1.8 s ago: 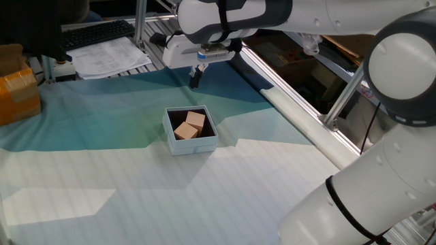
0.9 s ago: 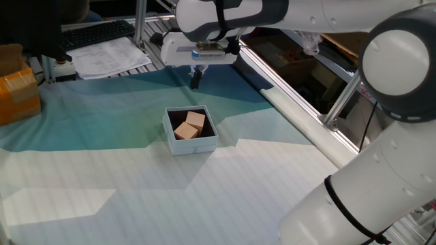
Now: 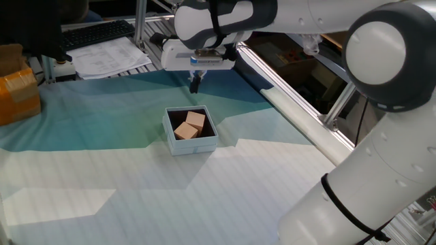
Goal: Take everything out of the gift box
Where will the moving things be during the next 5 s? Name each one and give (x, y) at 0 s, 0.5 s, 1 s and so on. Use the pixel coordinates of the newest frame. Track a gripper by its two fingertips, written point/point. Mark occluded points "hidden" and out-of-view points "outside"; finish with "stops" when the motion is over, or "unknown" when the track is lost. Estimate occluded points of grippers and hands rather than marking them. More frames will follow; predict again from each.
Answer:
gripper: (193, 92)/(193, 92) (192, 97)/(192, 97) (191, 101)/(191, 101) (188, 112)/(188, 112) (186, 117)/(186, 117) (186, 118)/(186, 118) (187, 118)/(187, 118) (187, 118)/(187, 118) (186, 119)/(186, 119) (186, 123)/(186, 123) (185, 129)/(185, 129)

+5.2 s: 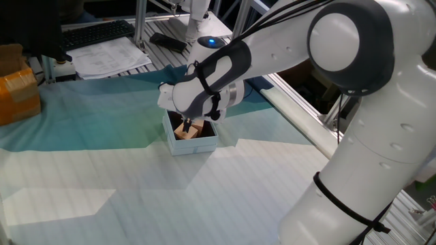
gripper: (185, 131)/(185, 131) (186, 131)/(186, 131) (186, 130)/(186, 130) (186, 130)/(186, 130) (186, 130)/(186, 130) (192, 132)/(180, 128) (198, 135)/(175, 126) (198, 136)/(175, 127) stops

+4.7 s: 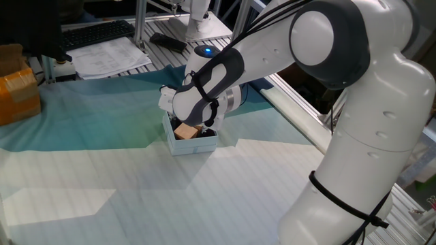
wooden cube: (186, 134) (186, 134) (185, 133) (186, 132) (188, 129) (191, 126) (192, 125) (193, 121) (193, 119) (194, 116) (195, 114)
gripper: (196, 138)/(173, 129) (196, 138)/(173, 129) (196, 138)/(173, 129) (193, 137)/(178, 131) (196, 132)/(180, 126) (199, 127)/(182, 123) (201, 123)/(184, 120) (201, 120)/(184, 118) (202, 114)/(186, 114) (203, 110)/(186, 111) (202, 110)/(186, 111)

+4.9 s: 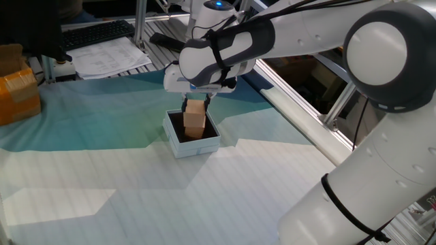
wooden cube: (195, 114) (195, 114) (195, 115) (189, 118) (174, 127) (159, 135) (156, 138) (153, 142) (152, 144) (152, 146) (152, 147)
gripper: (203, 110)/(186, 111) (202, 109)/(186, 111) (202, 110)/(186, 112) (199, 112)/(183, 115) (183, 121)/(165, 122) (168, 131)/(150, 132) (164, 136)/(146, 136) (164, 137)/(146, 138) (161, 141)/(143, 141) stops

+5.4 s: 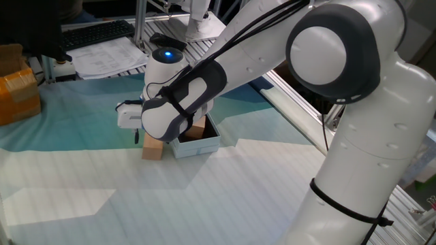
gripper: (163, 142)/(142, 142) (167, 140)/(139, 140) (170, 136)/(142, 135) (175, 130)/(147, 129) (182, 123)/(154, 122) (192, 117)/(165, 116) (198, 115)/(173, 115) (202, 116)/(177, 115) (206, 117)/(181, 116) stops

